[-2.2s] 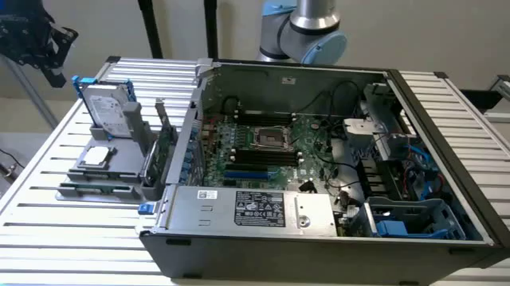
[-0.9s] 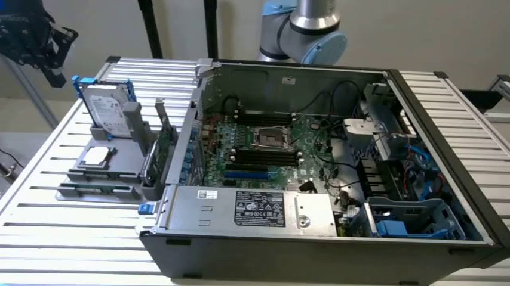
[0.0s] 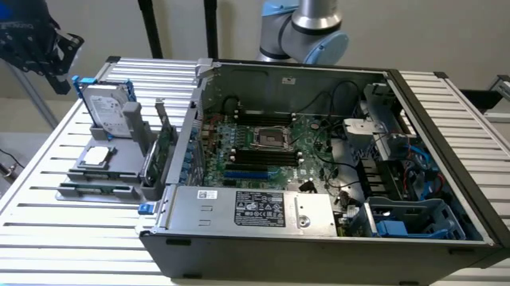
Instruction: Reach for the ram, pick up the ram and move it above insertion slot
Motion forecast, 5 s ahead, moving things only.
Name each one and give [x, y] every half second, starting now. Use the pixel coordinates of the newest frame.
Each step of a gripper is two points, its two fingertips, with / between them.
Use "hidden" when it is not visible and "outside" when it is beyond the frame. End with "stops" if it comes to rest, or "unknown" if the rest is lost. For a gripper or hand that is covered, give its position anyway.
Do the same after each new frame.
gripper: [65, 89]/[64, 89] [69, 94]/[69, 94] [72, 103]/[71, 103] [74, 111]/[74, 111] [77, 117]/[76, 117] stops

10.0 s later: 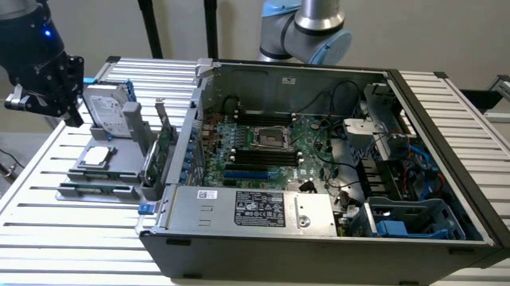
gripper: [76, 122]/[75, 123] [76, 123]/[73, 127] [78, 123]/[71, 132] [80, 129]/[73, 138] [81, 135]/[74, 144] [82, 139]/[76, 149] [84, 144]/[77, 153] [85, 148]/[79, 158] [87, 153]/[81, 162] [88, 157]/[82, 166] [90, 161]/[84, 171]

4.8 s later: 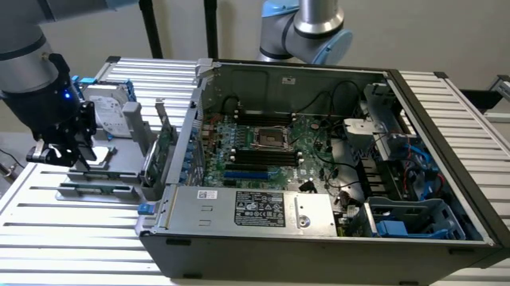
gripper: [89, 160]/[83, 169] [90, 164]/[85, 173] [92, 168]/[86, 178] [93, 172]/[88, 182] [94, 176]/[89, 186] [96, 179]/[91, 189] [98, 182]/[93, 192] stops

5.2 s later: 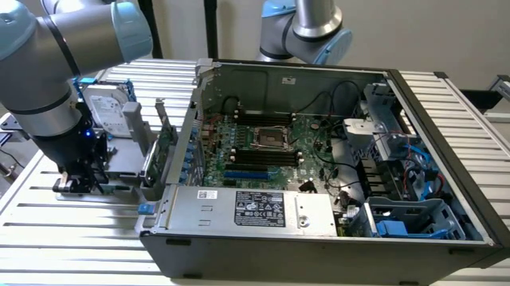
green RAM stick: [97, 190] [97, 190] [97, 190] [97, 190] [97, 189] [97, 187] [94, 179] [90, 172] [87, 166] [83, 159] [80, 152]
gripper: [100, 184]/[96, 194] [100, 186]/[96, 193] [98, 189]/[98, 190] [98, 189]/[98, 190] [98, 189]/[98, 190] [97, 187]/[97, 189] [94, 182]/[93, 183] [90, 174]/[89, 176] [85, 166]/[84, 168] [82, 158]/[81, 159] [83, 149]/[82, 150]

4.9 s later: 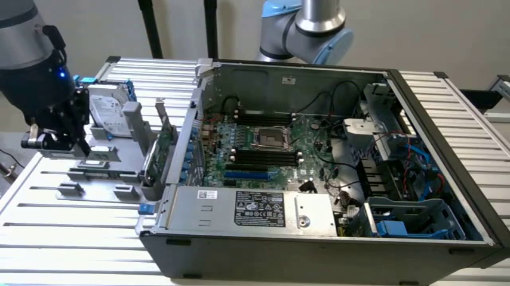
green RAM stick: [80, 153] [81, 143] [84, 133] [88, 122] [98, 115] [108, 110] [120, 106] [134, 104] [150, 104] [166, 104] [182, 104]
gripper: [83, 151]/[82, 152] [86, 141]/[86, 142] [91, 130]/[90, 132] [97, 119]/[96, 120] [106, 110]/[105, 111] [117, 104]/[116, 105] [129, 99]/[129, 101] [143, 97]/[142, 98] [159, 97]/[158, 98] [175, 97]/[175, 98] [190, 97]/[190, 99]

